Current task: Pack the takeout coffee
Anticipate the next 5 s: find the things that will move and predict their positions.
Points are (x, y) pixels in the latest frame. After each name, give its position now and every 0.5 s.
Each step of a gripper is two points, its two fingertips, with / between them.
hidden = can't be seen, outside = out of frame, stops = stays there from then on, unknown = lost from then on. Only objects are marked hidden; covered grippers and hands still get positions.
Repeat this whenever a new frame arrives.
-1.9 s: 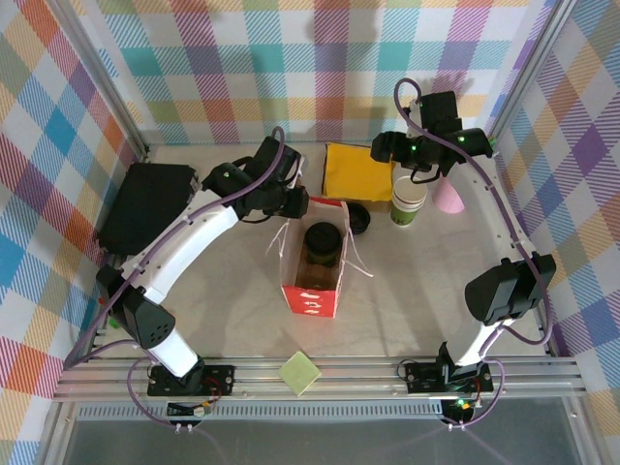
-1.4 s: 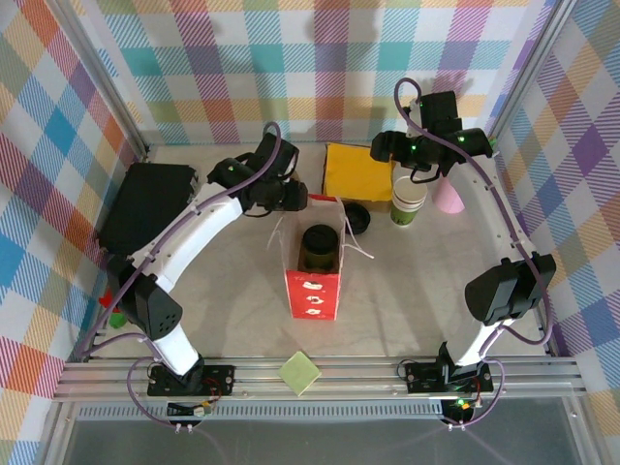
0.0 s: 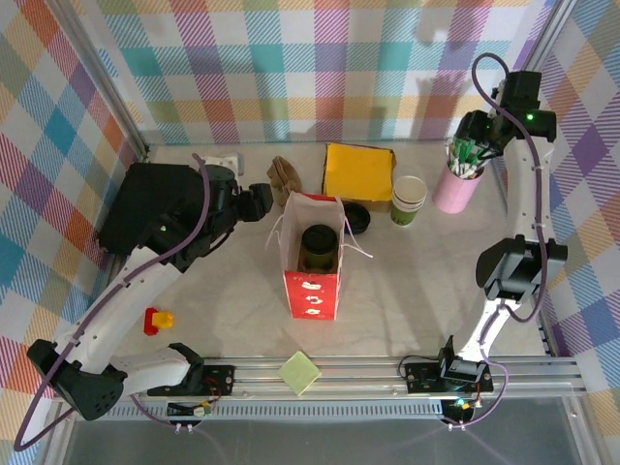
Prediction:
green wrapped straw: (466, 162) (466, 162) (466, 162) (466, 162) (466, 162) (466, 162) (466, 162) (458, 147) (444, 122) (387, 147) (333, 208)
robot's left gripper: (241, 191)/(264, 189) (253, 195)/(275, 196) (258, 195)/(279, 195) (261, 197)/(283, 198) (262, 197)/(283, 198) (260, 195)/(281, 196) (256, 200)/(277, 201) (256, 201)/(277, 201) (254, 201)/(275, 201) (242, 203)/(264, 203) (235, 208)/(257, 208)
robot's right gripper: (465, 132)/(486, 139) (460, 145)/(474, 149) (471, 139)/(479, 141) (471, 139)/(474, 140) (476, 137)/(476, 137) (500, 105)/(500, 106) (479, 130)/(484, 131) (482, 129)/(483, 129) (489, 86)/(490, 86) (407, 112)/(407, 112) (335, 172)/(335, 172)

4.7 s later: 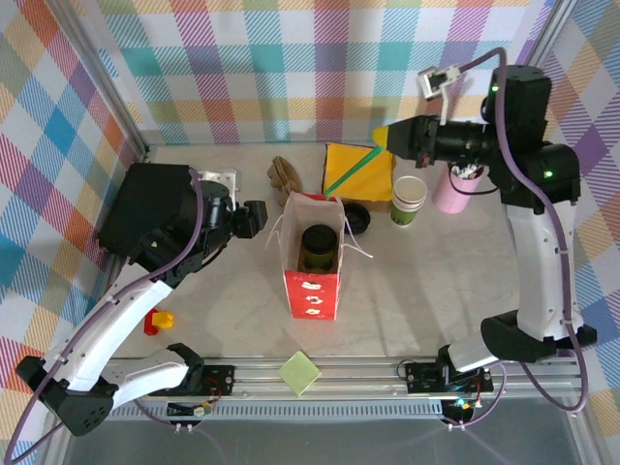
green wrapped straw: (354, 170) (320, 234) hidden hidden hidden hidden hidden hidden hidden hidden hidden
yellow napkin: (357, 172) (357, 172) (357, 172) (357, 172) (357, 172) (357, 172) (357, 172) (357, 172) (357, 172) (357, 162) (345, 151)
robot's right gripper: (376, 134)/(376, 134) (321, 199)/(321, 198) (306, 219)/(318, 211) (351, 137)/(371, 134) (346, 157)/(367, 156) (343, 171)/(363, 170) (343, 181)/(363, 180) (342, 181)/(361, 181) (347, 182)/(356, 182) (349, 175)/(351, 175) (353, 136)/(353, 136)

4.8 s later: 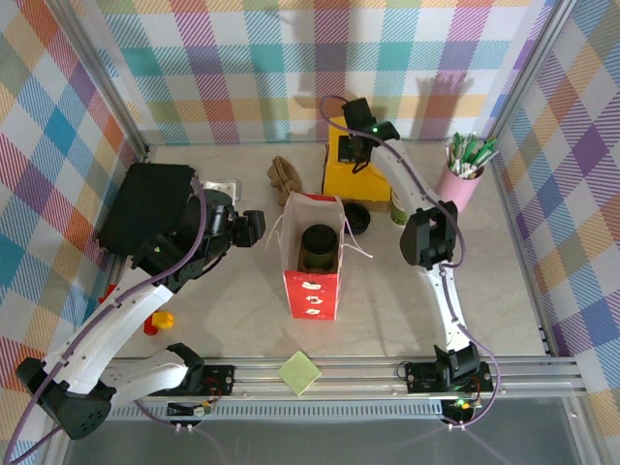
yellow napkin: (356, 147) (328, 157) (300, 167) (305, 213) (311, 234) (316, 244) stops
robot's left gripper: (237, 216)/(259, 216) (247, 214)/(268, 214) (258, 218)/(278, 217) (257, 221)/(276, 221) (253, 224)/(272, 224) (250, 228)/(268, 228) (224, 212)/(248, 212) (172, 211)/(215, 204) (167, 246)/(201, 235) (186, 242)/(219, 234) (187, 229)/(219, 222)
robot's right gripper: (352, 153)/(353, 153) (346, 111)/(347, 112) (301, 167)/(301, 168) (303, 221)/(304, 221) (312, 245)/(313, 245) (305, 244)/(321, 243) (312, 199)/(336, 194) (409, 213)/(451, 213) (422, 240)/(458, 243) (412, 228)/(446, 227) (411, 225)/(443, 226)

